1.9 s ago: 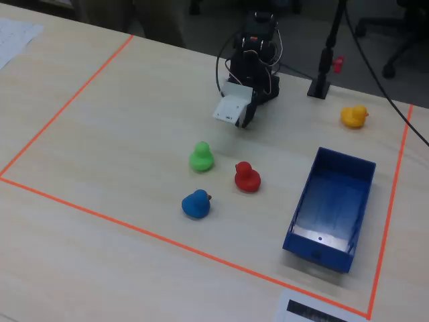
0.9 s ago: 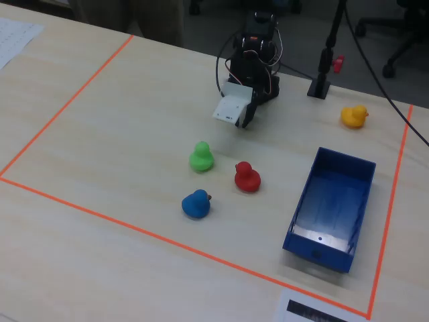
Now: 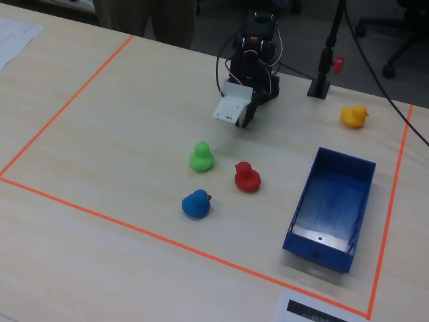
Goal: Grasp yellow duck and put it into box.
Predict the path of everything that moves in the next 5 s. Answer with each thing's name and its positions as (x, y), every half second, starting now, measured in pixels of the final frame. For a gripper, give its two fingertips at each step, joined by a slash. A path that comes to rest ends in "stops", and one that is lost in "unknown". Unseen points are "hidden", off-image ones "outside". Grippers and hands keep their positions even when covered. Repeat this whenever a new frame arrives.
gripper: (238, 127)/(239, 128) (238, 127)/(239, 128) (238, 127)/(239, 128) (238, 127)/(239, 128) (238, 127)/(238, 127) (235, 103)/(235, 103) (267, 88)/(288, 89) (305, 82)/(328, 80) (328, 79)/(353, 76) (344, 89)/(369, 85) (358, 93)/(383, 85)

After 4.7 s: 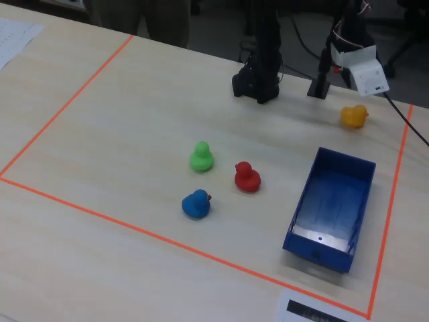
yellow rubber duck: (354, 117) (354, 117) (354, 117) (354, 117) (354, 117) (354, 117) (354, 117) (353, 117) (349, 117) (343, 115) (345, 133)
gripper: (351, 90)/(376, 83) (355, 103)/(380, 94) (341, 115)/(366, 109) (336, 111)/(362, 105) (336, 108)/(360, 102) (339, 109)/(365, 103) (348, 109)/(374, 102) (351, 114)/(377, 107) (351, 118)/(358, 116) (347, 116)/(350, 115) (347, 123)/(350, 122)

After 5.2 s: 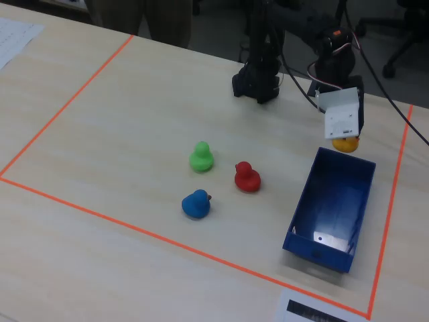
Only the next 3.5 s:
yellow rubber duck: (346, 140) (345, 166) (343, 192) (328, 205) (316, 215) (316, 213) stops
gripper: (348, 139)/(352, 139) (346, 164)/(350, 164) (346, 168)/(375, 166) (346, 121)/(346, 121) (280, 127)/(280, 127) (246, 134)/(246, 134) (239, 128)/(239, 128) (237, 127)/(237, 127)

